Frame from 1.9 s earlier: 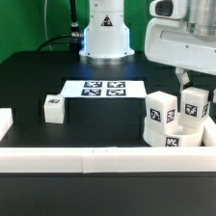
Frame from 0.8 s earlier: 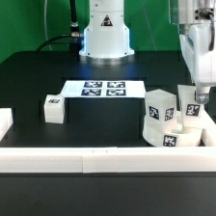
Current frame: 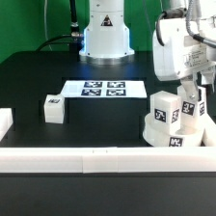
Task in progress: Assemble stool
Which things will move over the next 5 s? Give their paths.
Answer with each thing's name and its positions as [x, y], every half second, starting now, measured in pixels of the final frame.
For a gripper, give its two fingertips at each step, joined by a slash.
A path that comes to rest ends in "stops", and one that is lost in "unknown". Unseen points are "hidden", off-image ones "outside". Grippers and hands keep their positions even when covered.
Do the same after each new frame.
gripper: [206, 95]/[198, 100] [212, 88]/[199, 96] [210, 78]/[209, 82] [201, 77]/outside [195, 79]/outside [185, 81]/outside [180, 84]/outside [178, 84]/[213, 78] [172, 85]/[206, 77] [177, 86]/[210, 78] [180, 93]/[207, 84]

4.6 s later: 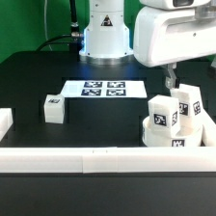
round white stool seat: [172, 134] [172, 134] [172, 134] [171, 134] [169, 135] [169, 134] [169, 133] [167, 131] [169, 129] [170, 127] [168, 124]
white stool leg: [164, 116] [164, 116] [164, 116] [163, 117] [160, 117] [159, 116] [159, 115] [155, 112] [155, 110] [158, 108] [158, 103]
white stool leg: [188, 107] [188, 107] [188, 107] [187, 107] [187, 108] [190, 108] [191, 108] [192, 107] [196, 107] stops
gripper: [177, 86]/[209, 78] [179, 93]/[207, 84] [175, 96]/[202, 87] [179, 98]/[196, 92] [179, 97]/[194, 93] [181, 95]/[202, 96] [184, 93]/[205, 97] [186, 92]/[201, 98] [193, 91]/[202, 98] [201, 92]/[200, 98] [208, 92]/[202, 97]

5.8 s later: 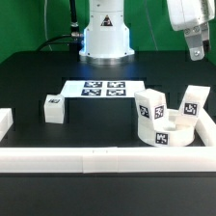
gripper: [204, 53]/[200, 58] [202, 56]/[199, 61] [177, 60]/[193, 61] [148, 61]/[182, 60] [140, 63]/[180, 60] [84, 75]/[122, 73] [78, 82]/[117, 81] [58, 84]/[96, 83] [24, 93]/[61, 94] [30, 96]/[66, 95] [31, 96]/[65, 98]

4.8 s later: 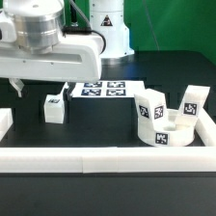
white stool leg: [54, 109] [54, 109] [54, 109] [54, 109] [54, 109] [55, 108] [65, 92] [77, 75] [84, 81] [106, 78] [125, 74]
gripper: [28, 96]/[63, 98] [34, 99]/[69, 99] [39, 98]/[73, 98] [39, 103]/[72, 103] [38, 111]/[71, 112] [46, 112]/[65, 113] [53, 98]/[70, 99] [66, 74]/[84, 77] [79, 75]/[97, 78] [98, 73]/[116, 76] [121, 61]/[140, 62]

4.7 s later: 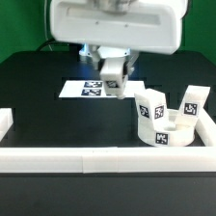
white stool leg: [114, 77] [132, 72] [151, 70] [169, 69] [179, 71] [183, 76] [183, 79] [174, 75] [162, 66] [161, 65] [161, 65]
gripper: [107, 68]/[125, 70] [123, 63]/[142, 64] [154, 61]/[173, 62] [162, 60]/[180, 62] [174, 58]/[190, 60] [180, 65]/[195, 66] [179, 68]/[193, 69] [163, 59]/[176, 61] [155, 56]/[170, 58] [157, 54]/[172, 55] [155, 54]/[171, 56]

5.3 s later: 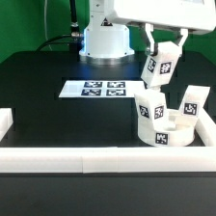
white stool leg: [161, 65] [163, 71] [165, 77] [166, 82] [168, 82] [168, 84] [167, 85] [167, 85] [170, 86] [169, 88] [168, 89]
gripper: [156, 55]/[172, 56] [163, 65]/[178, 67] [162, 68]/[177, 70] [163, 72]/[177, 73] [164, 72]/[178, 73] [164, 75]/[178, 76] [163, 75]/[177, 77] [163, 75]/[177, 77] [166, 76]/[180, 78] [165, 78]/[179, 79] [163, 81]/[177, 82]

